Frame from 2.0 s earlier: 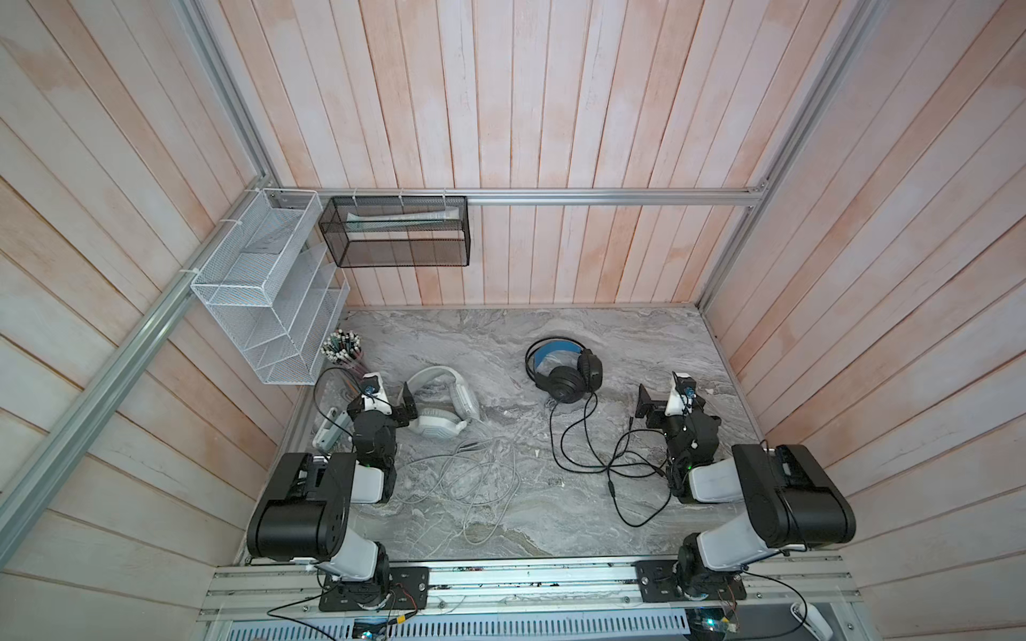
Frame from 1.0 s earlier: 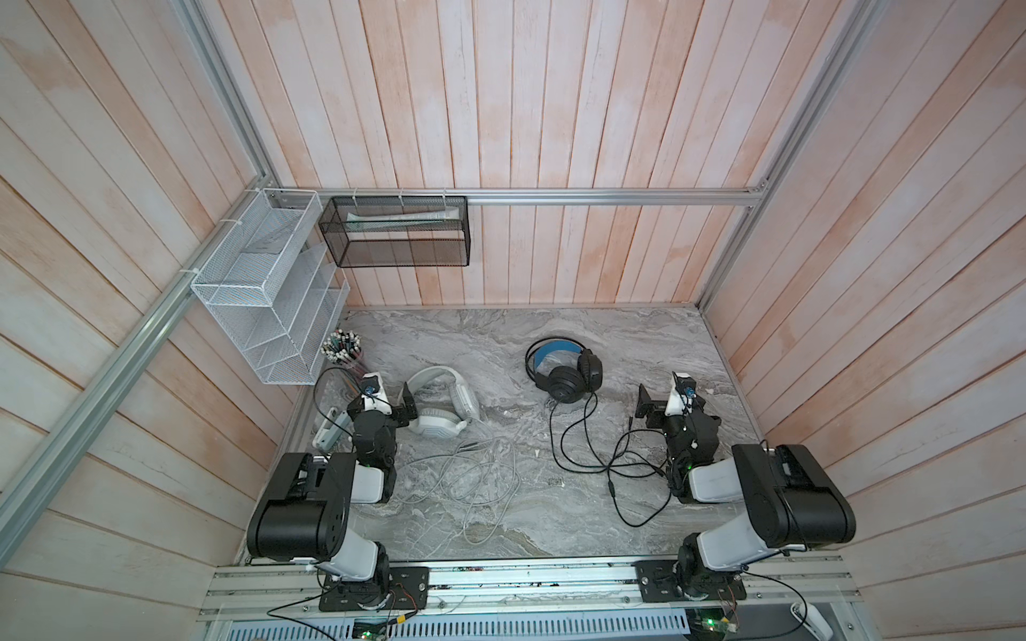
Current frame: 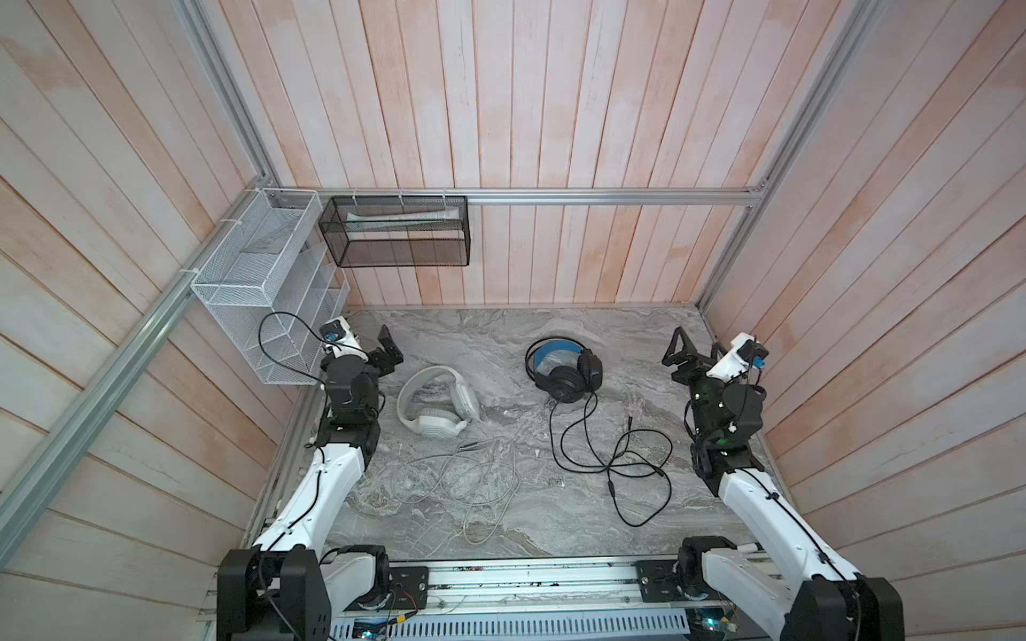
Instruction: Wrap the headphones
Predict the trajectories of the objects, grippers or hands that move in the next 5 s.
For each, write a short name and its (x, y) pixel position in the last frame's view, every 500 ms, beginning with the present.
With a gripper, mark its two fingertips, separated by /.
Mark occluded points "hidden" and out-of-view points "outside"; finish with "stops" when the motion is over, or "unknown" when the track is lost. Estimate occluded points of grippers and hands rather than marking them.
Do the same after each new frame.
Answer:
white headphones with cable: (439, 404) (439, 404) (439, 404) (439, 404) (443, 406) (449, 408) (456, 411) (462, 425) stops
left gripper: (343, 327)/(385, 325) (376, 359)/(410, 356) (398, 383)/(424, 381) (404, 395)/(423, 395) (405, 401)/(423, 400) (408, 410)/(421, 408) (410, 418)/(420, 415) (422, 437)/(430, 433) (428, 441)/(436, 437) (425, 429)/(436, 426) (426, 428)/(435, 425)
right gripper: (678, 327)/(717, 341) (649, 345)/(684, 356) (629, 357)/(660, 366) (621, 359)/(650, 367) (612, 362)/(640, 367) (603, 366)/(629, 368) (593, 371)/(618, 368) (580, 383)/(603, 376) (569, 389)/(592, 381) stops

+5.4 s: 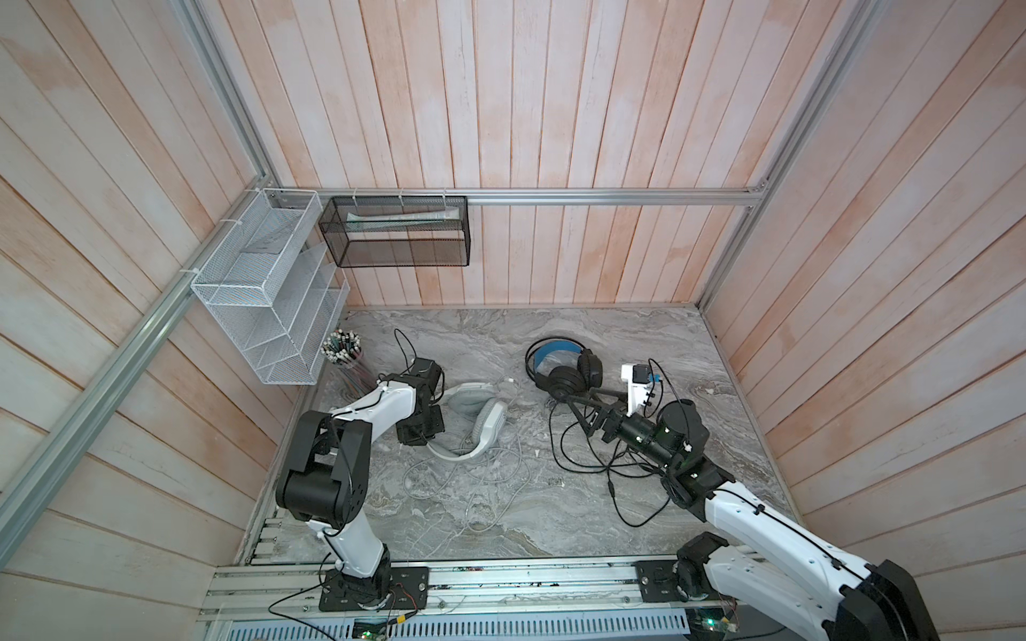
white headphones with cable: (467, 421) (470, 389) (473, 369) (469, 352) (461, 332) (458, 340) (457, 347) (458, 355) (457, 370) (455, 393) (475, 425)
left gripper: (426, 428)/(434, 425) (423, 399)/(430, 396) (422, 381)/(428, 378) (415, 368)/(421, 364) (402, 351)/(409, 346) (398, 360)/(404, 355) (397, 367)/(403, 363) (398, 373)/(405, 369) (399, 386)/(406, 383) (401, 402)/(407, 399) (422, 426)/(428, 423)
right gripper: (566, 396)/(590, 389) (583, 405)/(608, 396) (589, 414)/(613, 403) (560, 417)/(578, 399) (523, 413)/(537, 390) (517, 416)/(532, 391) (516, 417)/(528, 397) (518, 418)/(525, 407) (537, 405)/(540, 402) (572, 375)/(577, 372) (561, 333)/(566, 330)

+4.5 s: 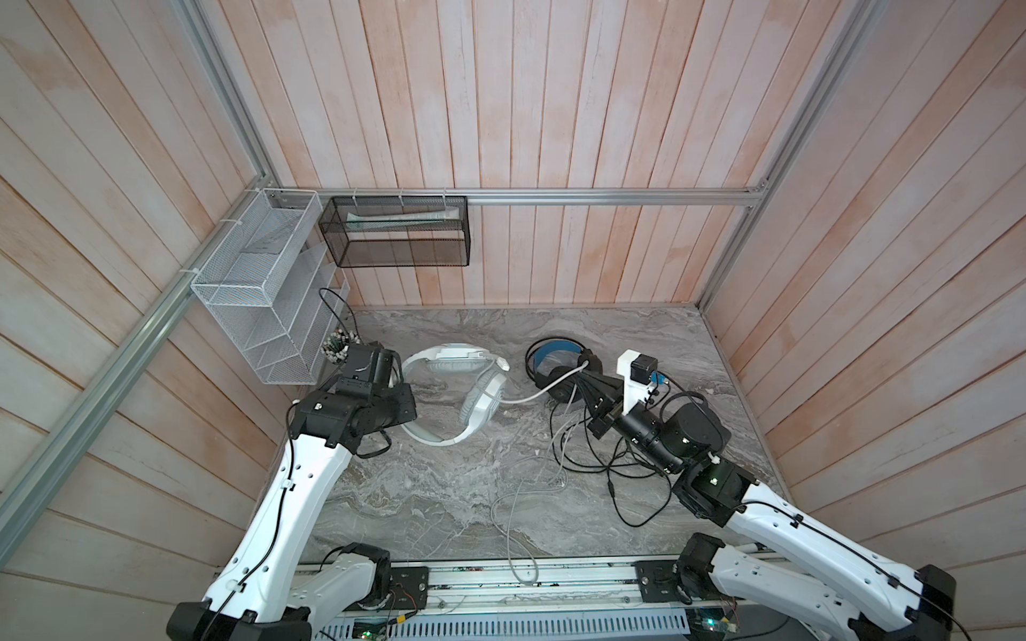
white headphones with cable: (455, 393) (475, 425) (487, 442) (487, 422) (477, 399) (466, 363) (469, 337) stops
left gripper: (401, 402)/(407, 399) (422, 426)/(428, 423) (433, 442)/(439, 439) (425, 426)/(431, 423) (408, 409)/(415, 406) (394, 381)/(401, 377) (395, 358)/(402, 355) (396, 353)/(402, 349) stops
right gripper: (572, 375)/(577, 372) (561, 333)/(566, 330) (531, 332)/(535, 329) (521, 335)/(526, 332) (521, 350)/(526, 347) (519, 378)/(525, 371) (522, 395)/(533, 377) (531, 409)/(545, 389) (529, 449)/(542, 436) (523, 455)/(535, 442) (526, 464)/(534, 456)

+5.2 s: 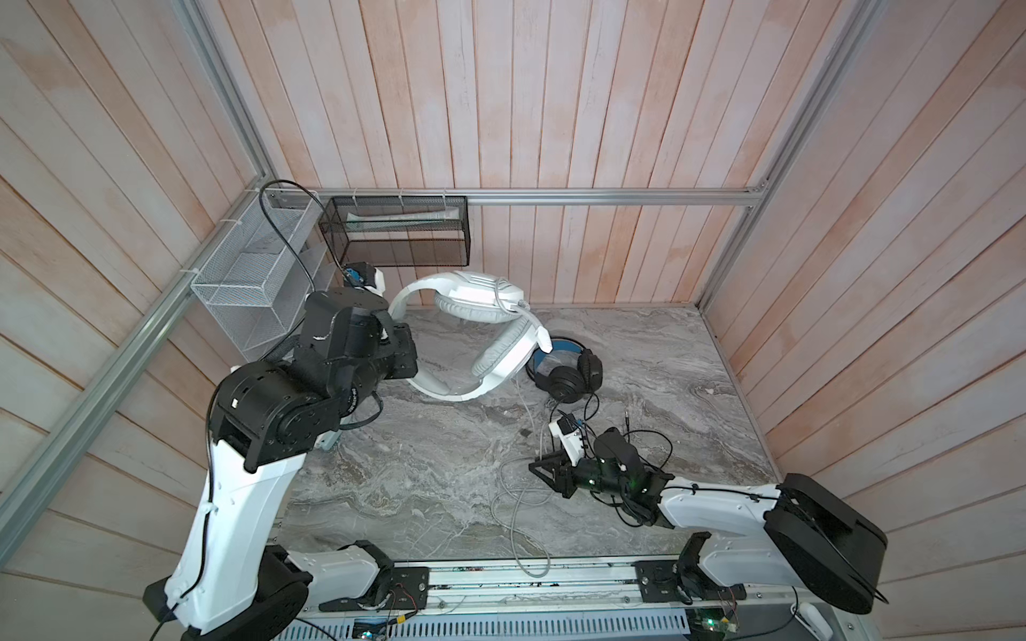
white headphones with cable: (470, 333) (463, 333) (453, 330) (412, 316) (385, 304) (392, 311) (408, 323) (416, 327) (417, 329) (424, 329) (429, 327)
left gripper: (401, 351)/(407, 348) (394, 349)/(401, 346) (384, 348)/(390, 345) (345, 345)/(351, 341) (316, 343)/(323, 338) (323, 349)/(330, 344) (341, 357)/(347, 352) (349, 359)/(355, 354) (350, 358)/(356, 354) (357, 357)/(363, 352) (363, 353)/(370, 348)
right gripper: (527, 466)/(534, 460) (535, 471)/(539, 466) (563, 461)/(568, 458) (627, 436)/(632, 433) (672, 402)/(677, 398) (644, 406)/(649, 401) (579, 437)/(587, 428) (534, 433)/(549, 424) (497, 428)/(511, 416) (476, 426)/(487, 407) (468, 422)/(477, 410)

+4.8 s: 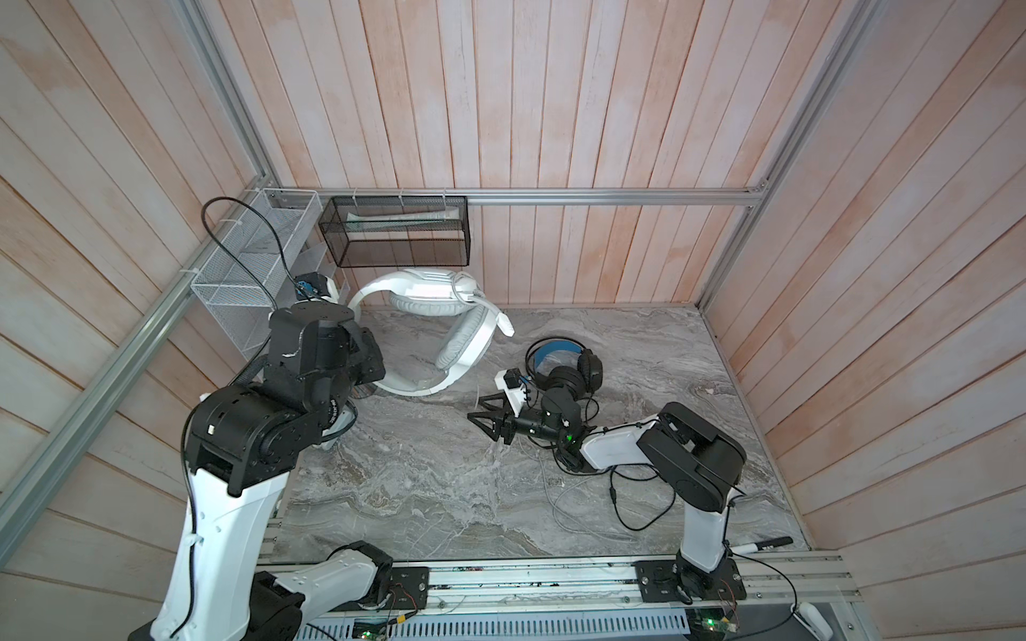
white headphones with cable: (430, 330) (426, 322) (429, 330) (432, 344) (429, 332) (430, 325) (432, 329) (435, 335) (447, 366) (455, 392) (446, 383)
left gripper: (362, 356)/(369, 351) (366, 346)/(372, 341) (373, 347)/(379, 344) (378, 360)/(384, 357) (372, 356)/(379, 352) (372, 352)/(378, 347) (374, 356)/(381, 351) (378, 357)/(385, 353) (396, 379)/(402, 376) (407, 401)/(413, 398) (398, 395)/(405, 392)
right gripper: (467, 417)/(479, 401) (470, 433)/(473, 428) (470, 485)/(474, 480) (483, 489)/(486, 484) (472, 462)/(476, 458) (462, 425)/(467, 422) (460, 402)/(465, 399) (463, 420)/(468, 417) (480, 452)/(485, 448) (501, 455)/(506, 450) (490, 476)/(494, 471)

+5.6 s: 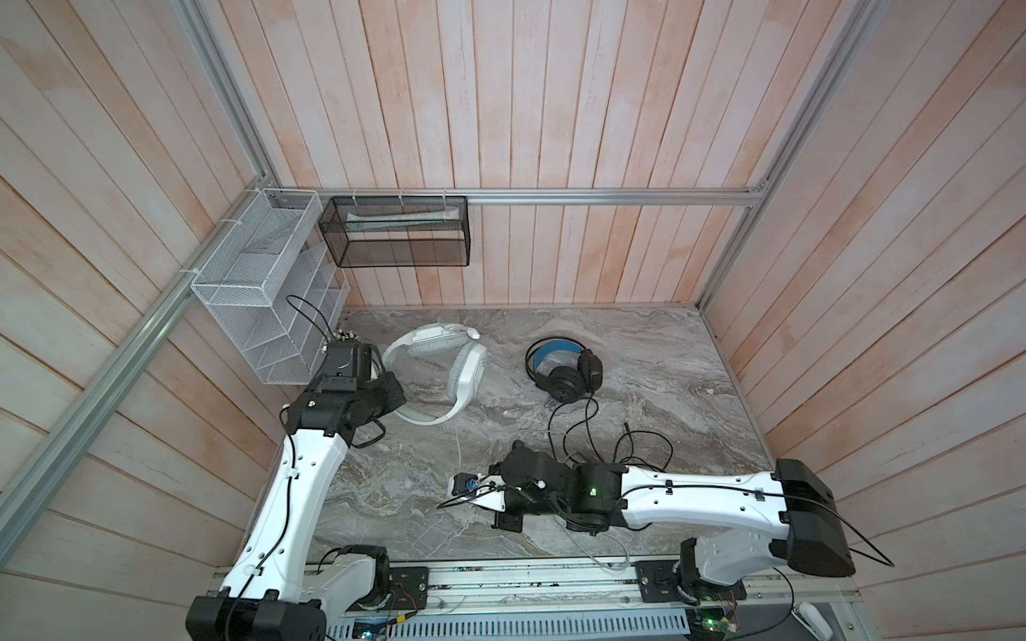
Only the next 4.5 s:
white headphones with cable: (436, 372) (462, 410) (469, 425) (474, 435) (478, 437) (479, 438) (479, 439) (478, 438) (479, 433) (466, 347)
left gripper: (388, 388)/(394, 385) (412, 420)/(418, 417) (423, 432)/(430, 429) (430, 440)/(436, 437) (432, 442)/(439, 439) (432, 443)/(438, 440) (432, 445)/(438, 441) (432, 445)/(439, 442) (430, 444)/(436, 441) (406, 371)/(412, 366)
right gripper: (476, 502)/(479, 497) (476, 484)/(479, 479) (476, 459)/(479, 454) (476, 435)/(479, 430) (479, 418)/(482, 413) (483, 412)/(486, 407) (488, 425)/(491, 420) (498, 445)/(501, 440) (519, 460)/(523, 455) (515, 468)/(519, 464)

